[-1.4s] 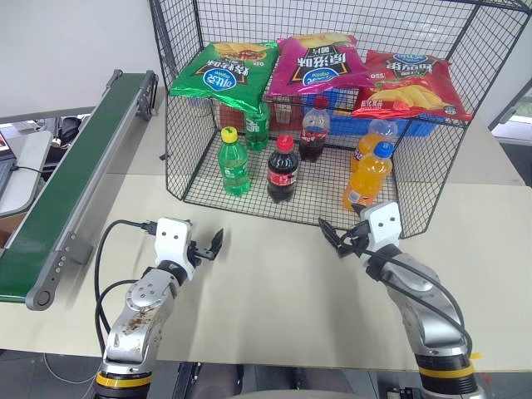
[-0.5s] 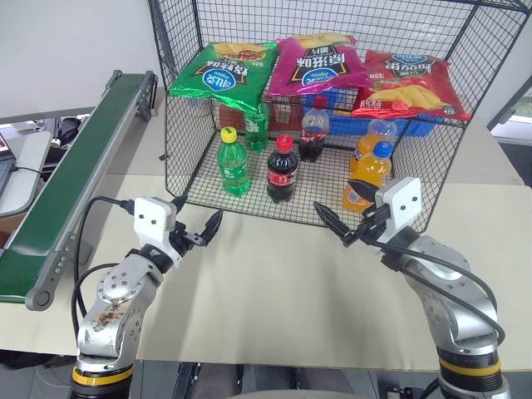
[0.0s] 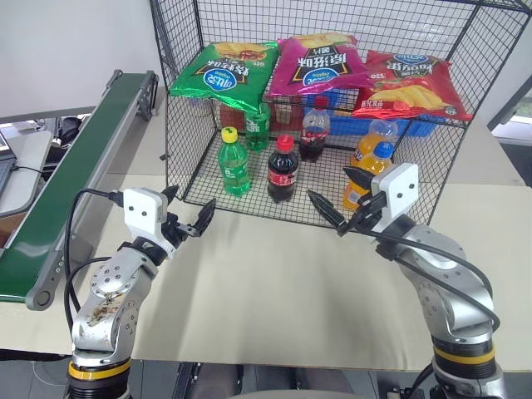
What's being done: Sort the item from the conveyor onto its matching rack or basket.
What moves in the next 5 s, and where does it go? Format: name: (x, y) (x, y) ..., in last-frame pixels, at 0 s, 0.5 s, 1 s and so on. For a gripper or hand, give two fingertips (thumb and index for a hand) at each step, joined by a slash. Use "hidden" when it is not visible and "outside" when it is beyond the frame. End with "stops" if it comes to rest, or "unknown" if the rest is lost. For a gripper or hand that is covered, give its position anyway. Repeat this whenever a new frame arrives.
pink chip bag: (319, 65) (244, 63) (168, 61) (123, 71) (107, 93) (92, 117) (73, 142) (54, 181) (35, 221) (38, 214) (75, 184)
left gripper: (178, 185)/(215, 199) (165, 191)/(204, 204) (152, 197)/(192, 209) (141, 202)/(182, 214) (102, 200)/(149, 203) outside outside outside outside outside (51, 172)/(52, 182)
right gripper: (343, 167)/(308, 190) (334, 166)/(300, 190) (325, 165)/(292, 189) (316, 165)/(284, 189) (298, 147)/(272, 178) (267, 124)/(246, 168) (238, 101)/(221, 158) (241, 95)/(224, 153) (244, 91)/(227, 150) (253, 90)/(234, 149) (282, 99)/(260, 151)
human hand: outside outside outside (101, 77)/(115, 85) (63, 97)/(62, 110) outside outside outside outside outside outside

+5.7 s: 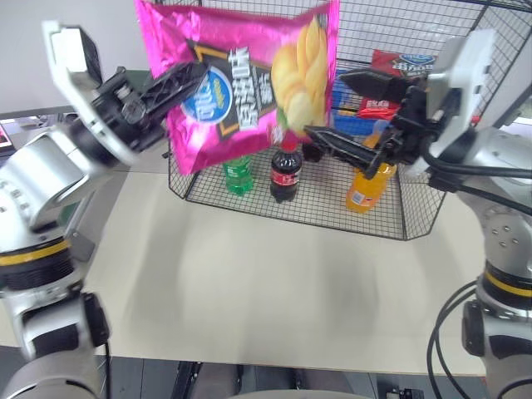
pink chip bag: (242, 84) (276, 73) (293, 70) (300, 68) (300, 66) (294, 65) stops
left gripper: (207, 65)/(205, 75) (247, 59)/(247, 68) (239, 62)/(245, 69) (256, 52)/(260, 73) (267, 32)/(268, 94) (253, 72)/(253, 119) (220, 89)/(239, 130) (197, 95)/(230, 132) (205, 94)/(236, 132) (214, 94)/(242, 131) (210, 93)/(241, 131)
right gripper: (339, 76)/(304, 129) (392, 34)/(343, 88) (403, 27)/(352, 82) (396, 32)/(345, 82) (339, 60)/(295, 105) (324, 59)/(284, 105) (293, 57)/(265, 109) (276, 79)/(262, 109) (288, 92)/(280, 110) (301, 105)/(298, 111) (309, 95)/(302, 112)

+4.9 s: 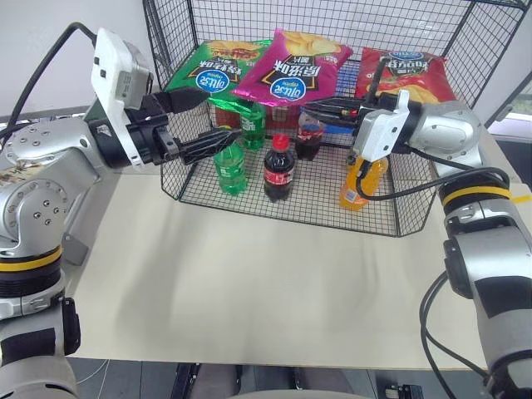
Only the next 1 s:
left gripper: (210, 94)/(241, 132) (207, 89)/(239, 129) (151, 91)/(186, 129)
right gripper: (305, 103)/(303, 109) (322, 62)/(300, 126) (377, 53)/(338, 112)

